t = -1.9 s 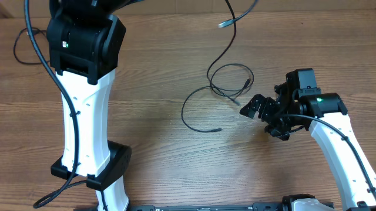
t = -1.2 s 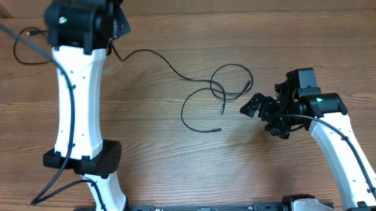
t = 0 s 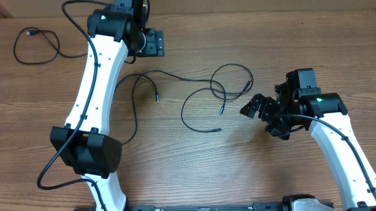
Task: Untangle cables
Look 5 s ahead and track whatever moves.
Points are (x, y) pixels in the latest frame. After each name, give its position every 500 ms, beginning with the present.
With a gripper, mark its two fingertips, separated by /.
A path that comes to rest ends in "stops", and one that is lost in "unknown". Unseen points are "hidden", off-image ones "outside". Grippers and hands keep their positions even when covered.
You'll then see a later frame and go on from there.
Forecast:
long black cable with silver plugs: (150, 93) (150, 93) (150, 93) (151, 87) (156, 61) (164, 53) (173, 59) (179, 66) (175, 80) (170, 89) (170, 89)
thin black cable: (218, 96) (218, 96) (218, 96) (211, 92) (178, 74) (164, 71) (164, 78) (164, 83) stops
robot's left gripper: (134, 51)/(160, 49) (140, 54)/(163, 65) (145, 73)/(159, 82) (148, 80)/(148, 81) (151, 24)/(151, 24) (172, 7)/(172, 7) (204, 9)/(204, 9) (160, 25)/(160, 25) (165, 43)/(169, 43) (158, 54)/(184, 59) (178, 76)/(201, 83)

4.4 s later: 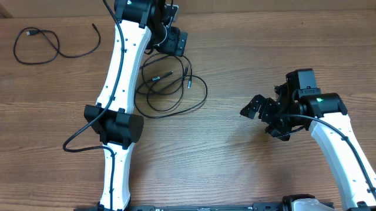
long black cable with silver plugs: (170, 89) (170, 89) (168, 88) (167, 87) (167, 87) (167, 88) (191, 76) (194, 59) (194, 48) (162, 65) (173, 88)
thin black cable: (164, 83) (164, 83) (163, 83) (163, 83) (163, 83) (163, 83) (173, 87) (192, 91) (200, 107) stops
robot's left gripper: (156, 49)/(182, 53) (174, 70)/(198, 77) (190, 90)/(209, 97) (193, 99)/(207, 105) (195, 104)/(201, 108) (201, 100)/(201, 100) (224, 47)/(224, 47) outside outside outside (188, 47)/(188, 47)
robot's right gripper: (243, 114)/(265, 129) (243, 114)/(265, 129) (255, 112)/(276, 130) (266, 112)/(286, 133) stops

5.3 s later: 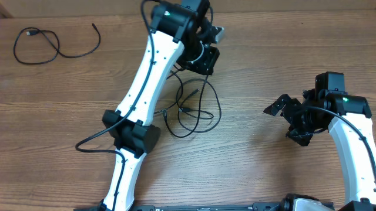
long black cable with silver plugs: (179, 103) (182, 111) (181, 111) (181, 110) (181, 110) (181, 109) (202, 71) (204, 53) (200, 43) (165, 46) (127, 49)
robot's left gripper: (212, 73)/(212, 73) (193, 64)/(211, 72) (150, 68)/(167, 76) (157, 89)/(173, 96) (161, 98)/(170, 103) (163, 101)/(163, 101) (188, 36)/(189, 36) outside outside outside outside

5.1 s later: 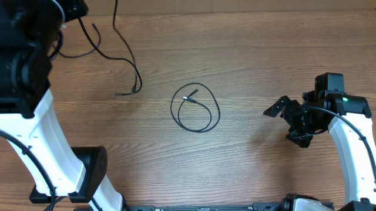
long black cable with silver plugs: (117, 50) (122, 48) (103, 54) (72, 65) (58, 75) (53, 87) (52, 91) (53, 91) (53, 91) (51, 94) (47, 99)
robot's left gripper: outside outside (45, 23)/(45, 23) (14, 53)/(14, 52) outside outside (1, 87)/(6, 78) (66, 56)/(79, 43) (99, 60)/(114, 50) (103, 62)/(106, 60) (95, 77)/(96, 77)

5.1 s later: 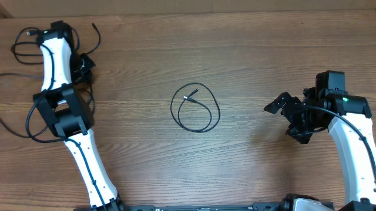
long black cable with silver plugs: (46, 101) (45, 102) (45, 103) (45, 103) (45, 103) (45, 103) (49, 93) (55, 85) stops
robot's left gripper: (90, 81)/(90, 81) (68, 80)/(88, 62) (34, 107)/(49, 82) (2, 140)/(13, 114) (2, 157)/(13, 130) (16, 145)/(21, 134) (28, 121)/(28, 120) (34, 109)/(35, 107) (12, 97)/(15, 83) (55, 72)/(65, 61) (73, 67)/(83, 58)

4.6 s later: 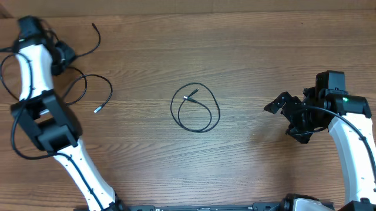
long black cable with silver plugs: (55, 84) (55, 84) (55, 84) (56, 85) (56, 86) (56, 87) (56, 87) (57, 87) (57, 88) (58, 92) (58, 92)
robot's left gripper: (64, 68)/(74, 58) (74, 69)/(84, 60) (78, 74)/(87, 67) (82, 75)/(82, 75) (68, 70)/(83, 60) (49, 68)/(62, 56) (45, 69)/(56, 58) (46, 69)/(57, 59) (52, 70)/(54, 69) (55, 78)/(55, 78) (37, 87)/(41, 81)

